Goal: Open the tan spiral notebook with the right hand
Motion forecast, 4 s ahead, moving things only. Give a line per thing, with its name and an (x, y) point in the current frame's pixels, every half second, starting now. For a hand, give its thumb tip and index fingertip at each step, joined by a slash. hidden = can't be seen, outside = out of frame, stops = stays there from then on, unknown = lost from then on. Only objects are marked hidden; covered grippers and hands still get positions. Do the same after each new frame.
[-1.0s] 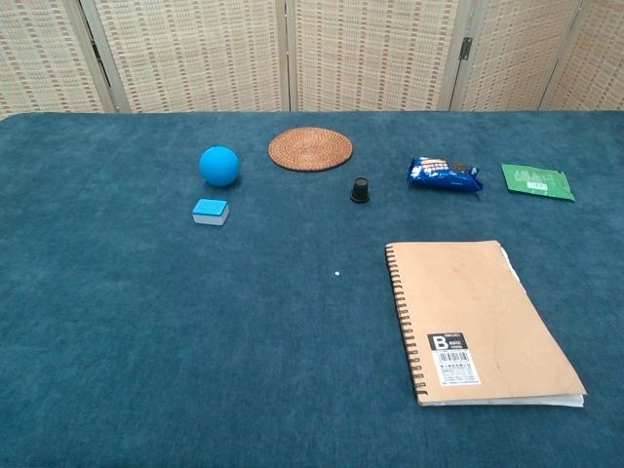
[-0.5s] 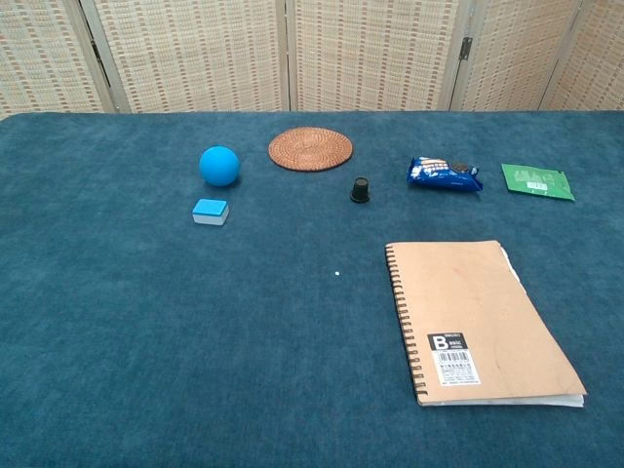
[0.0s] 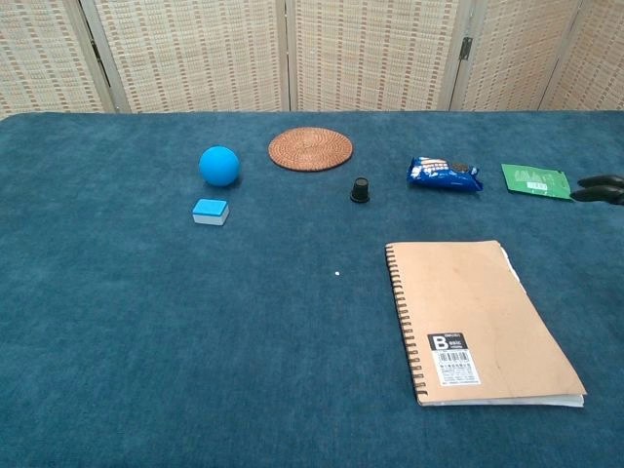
tan spiral notebook: (475, 326) (475, 326) (474, 323) (473, 310) (445, 306) (412, 320) (404, 329) stops
black and silver robot hand: (622, 288)/(571, 196) (550, 309)/(497, 221) (529, 315)/(479, 232) (501, 294)/(446, 208) (414, 258)/(367, 168) (333, 266)/(294, 182) (413, 235)/(376, 145) (558, 175)/(521, 74) outside

